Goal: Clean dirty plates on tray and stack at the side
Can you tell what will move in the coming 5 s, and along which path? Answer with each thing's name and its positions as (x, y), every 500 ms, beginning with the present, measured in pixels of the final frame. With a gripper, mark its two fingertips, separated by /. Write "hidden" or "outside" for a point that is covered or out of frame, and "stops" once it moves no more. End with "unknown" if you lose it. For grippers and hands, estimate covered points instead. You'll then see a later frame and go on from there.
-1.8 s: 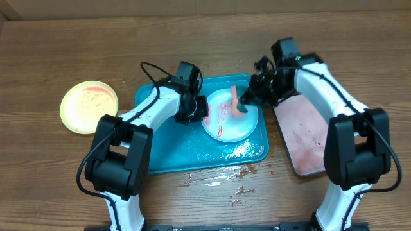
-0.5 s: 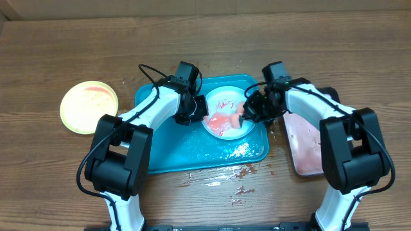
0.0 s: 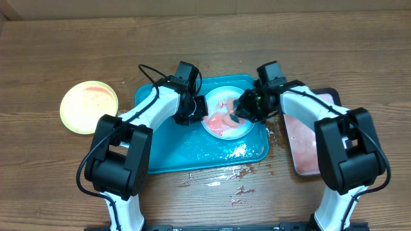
light blue plate: (229, 113) (229, 113) (228, 114) (223, 116) stops
pink and green sponge: (234, 112) (220, 107) (239, 113) (221, 115) (206, 116) (207, 106) (215, 95) (216, 95) (215, 107) (233, 115) (215, 121)
teal tray: (202, 124) (201, 124) (201, 124) (196, 127) (191, 129) stops
robot's left gripper: (201, 119)/(201, 119) (201, 120)/(201, 120) (200, 121)/(200, 121) (191, 126)/(191, 126) (191, 125)/(191, 125) (194, 122)/(194, 122) (194, 124)/(194, 124) stops
robot's right gripper: (236, 114)/(237, 114) (225, 105)/(225, 105) (245, 115)/(245, 115) (221, 122)/(221, 122) (205, 115)/(205, 115) (211, 108)/(211, 108) (225, 92)/(225, 92) (219, 95)/(219, 95) (220, 110)/(220, 110) (241, 113)/(241, 113) (212, 127)/(213, 127)

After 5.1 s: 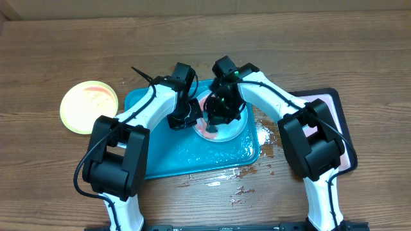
light blue plate: (220, 115) (220, 115) (220, 115) (220, 115) (220, 115) (219, 116) (205, 112) (178, 115) (176, 68) (172, 69) (172, 69)
pink and green sponge: (210, 122) (227, 107) (227, 124) (229, 119) (231, 113) (238, 102) (274, 103) (322, 114) (318, 141) (317, 141) (317, 137)
robot's left gripper: (193, 125)/(193, 125) (193, 125)/(193, 125) (193, 125)/(193, 125) (193, 125)/(193, 125) (193, 125)/(193, 125) (193, 125)/(193, 125) (176, 120)/(176, 120) (146, 120)/(147, 120) (149, 73)/(149, 73) (149, 68)/(150, 68) (149, 69)/(149, 69)
robot's right gripper: (211, 123)/(211, 123) (233, 109)/(233, 109) (229, 126)/(229, 126) (208, 124)/(208, 124) (233, 112)/(233, 112) (244, 109)/(244, 109) (279, 104)/(279, 104) (336, 111)/(336, 111) (324, 138)/(324, 138) (323, 137)/(323, 137) (322, 133)/(323, 133)

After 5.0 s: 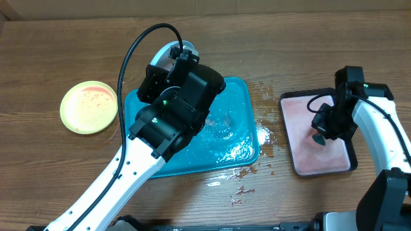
light blue plate: (172, 69) (172, 69) (171, 69) (171, 69) (171, 70) (171, 70) (171, 71) (171, 72) (171, 72) (160, 73) (148, 73)
robot's left gripper: (149, 69)/(149, 69) (149, 69)/(149, 69) (149, 69)/(149, 69) (149, 69)/(149, 69) (149, 69)/(149, 69) (149, 69)/(149, 69) (148, 71)/(148, 71) (148, 71)/(148, 71) (148, 71)/(148, 71) (144, 64)/(144, 64) (133, 63)/(133, 63)
robot's right gripper: (322, 133)/(323, 133) (322, 129)/(323, 129) (322, 127)/(322, 127) (320, 129)/(320, 129) (310, 124)/(329, 136) (305, 121)/(332, 138) (303, 88)/(333, 100) (325, 74)/(366, 76) (330, 83)/(373, 83) (323, 83)/(362, 84) (317, 86)/(354, 88)

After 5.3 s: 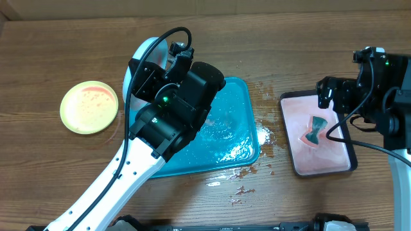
light blue plate: (146, 73) (145, 73) (145, 73) (147, 75) (154, 82) (140, 92) (115, 102) (83, 109) (87, 107) stops
robot's left gripper: (132, 63)/(132, 63) (132, 63)/(132, 63) (132, 63)/(132, 63) (146, 75)/(146, 75) (133, 75)/(133, 75) (133, 94)/(133, 94) (74, 112)/(74, 112) (65, 131)/(65, 131) (62, 128)/(68, 119) (62, 131)/(79, 105) (50, 94)/(79, 73)

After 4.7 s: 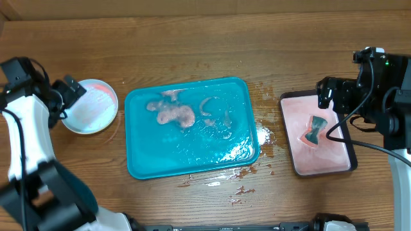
robot's left gripper: (60, 113)/(82, 90) (63, 97)/(93, 83) (66, 118)/(115, 117) (78, 140)/(123, 138) stops
robot's right gripper: (317, 86)/(354, 89) (317, 86)/(354, 89) (317, 86)/(354, 89) (317, 87)/(354, 89) (317, 86)/(354, 89) (321, 88)/(359, 89) (327, 101)/(378, 87) (300, 131)/(342, 113) (289, 137)/(329, 118) (289, 133)/(322, 122) (289, 133)/(318, 128)

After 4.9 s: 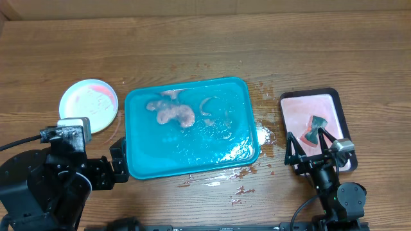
robot's left gripper: (79, 142)/(124, 140) (79, 142)/(124, 140) (79, 142)/(124, 140) (79, 142)/(124, 140) (84, 115)/(130, 120) (115, 123)/(154, 134) (126, 126)/(162, 138) (131, 127)/(166, 140) (136, 132)/(168, 144) stops

